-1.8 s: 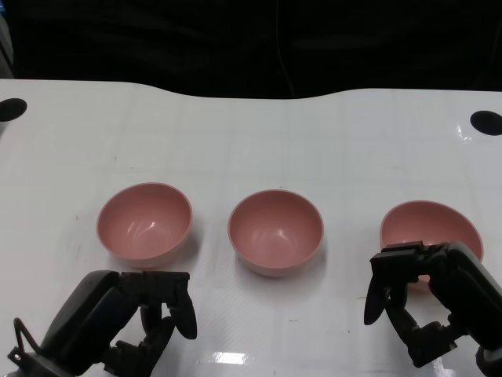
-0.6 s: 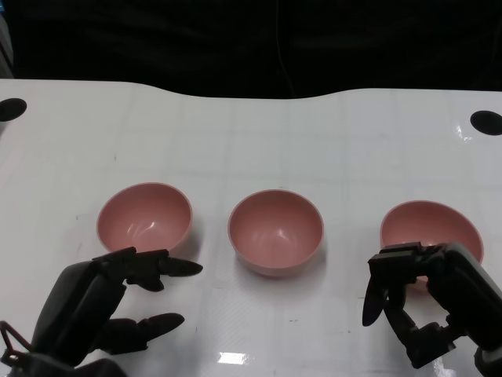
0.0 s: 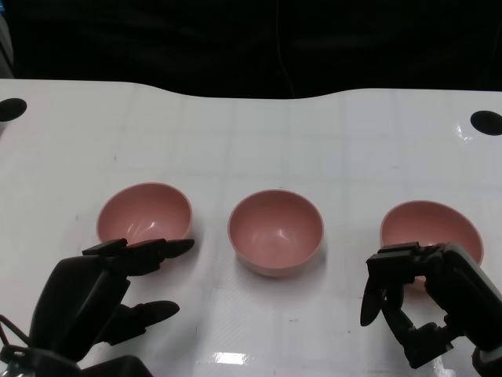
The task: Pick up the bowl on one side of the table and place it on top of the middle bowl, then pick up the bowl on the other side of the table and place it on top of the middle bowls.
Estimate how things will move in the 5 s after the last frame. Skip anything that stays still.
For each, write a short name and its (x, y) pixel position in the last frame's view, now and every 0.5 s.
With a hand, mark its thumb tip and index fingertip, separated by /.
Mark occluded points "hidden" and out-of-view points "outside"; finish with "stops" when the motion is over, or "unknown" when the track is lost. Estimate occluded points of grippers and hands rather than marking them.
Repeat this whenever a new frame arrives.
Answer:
pink bowl: (145, 225) (145, 225) (143, 226) (141, 227) (142, 226) (171, 188) (241, 173) (263, 192) (271, 216) (275, 227) (276, 229)
left robot hand: (180, 307)/(195, 241) (167, 295)/(170, 196) (166, 288)/(169, 213) (165, 281)/(167, 230) (167, 273)/(168, 242) (191, 240)/(194, 211) (248, 230)/(249, 202) (263, 242)/(278, 200) (266, 259)/(298, 198) (258, 275)/(292, 191) (238, 291)/(264, 199)
right robot hand: (383, 302)/(363, 326) (382, 302)/(362, 325) (381, 302)/(361, 326) (380, 303)/(360, 327) (380, 304)/(359, 328) (380, 304)/(359, 328) (379, 305)/(359, 330) (378, 306)/(358, 331) stops

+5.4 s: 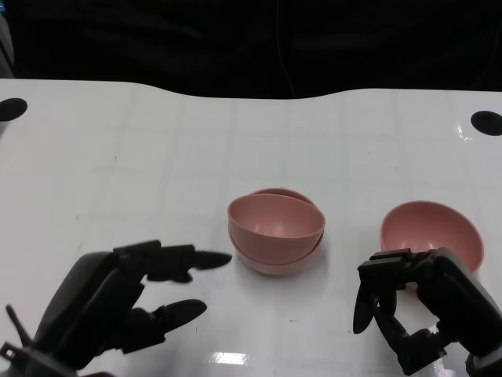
pink bowl: (431, 246) (431, 246) (431, 246) (431, 246) (431, 246) (436, 243) (424, 224) (382, 182) (330, 171) (288, 190) (272, 209)
left robot hand: (207, 306)/(232, 258) (193, 306)/(217, 284) (178, 307)/(202, 310) (171, 307)/(195, 326) (176, 307)/(198, 327) (176, 307)/(199, 328) (174, 306)/(198, 328) (174, 307)/(198, 328) (175, 307)/(198, 329) (176, 308)/(200, 330) (179, 309)/(202, 332)
right robot hand: (376, 307)/(356, 334) (380, 296)/(359, 285) (384, 284)/(362, 237) (393, 283)/(370, 213) (409, 297)/(388, 225) (418, 297)/(407, 243) (407, 277)/(404, 245) (373, 239)/(368, 214) (329, 230)/(322, 206) (293, 241)/(281, 215) (285, 246)/(262, 212)

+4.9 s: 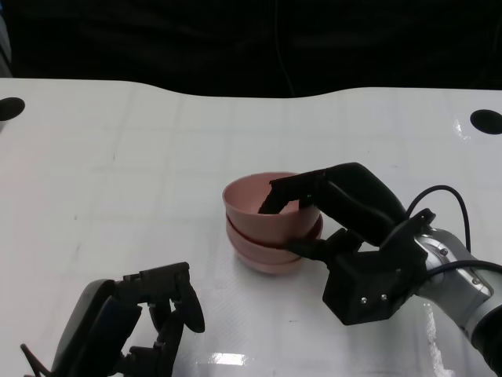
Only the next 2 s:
right robot hand: (283, 245)/(262, 214) (294, 251)/(262, 205) (311, 261)/(274, 214) (337, 278)/(303, 249) (363, 295)/(332, 284)

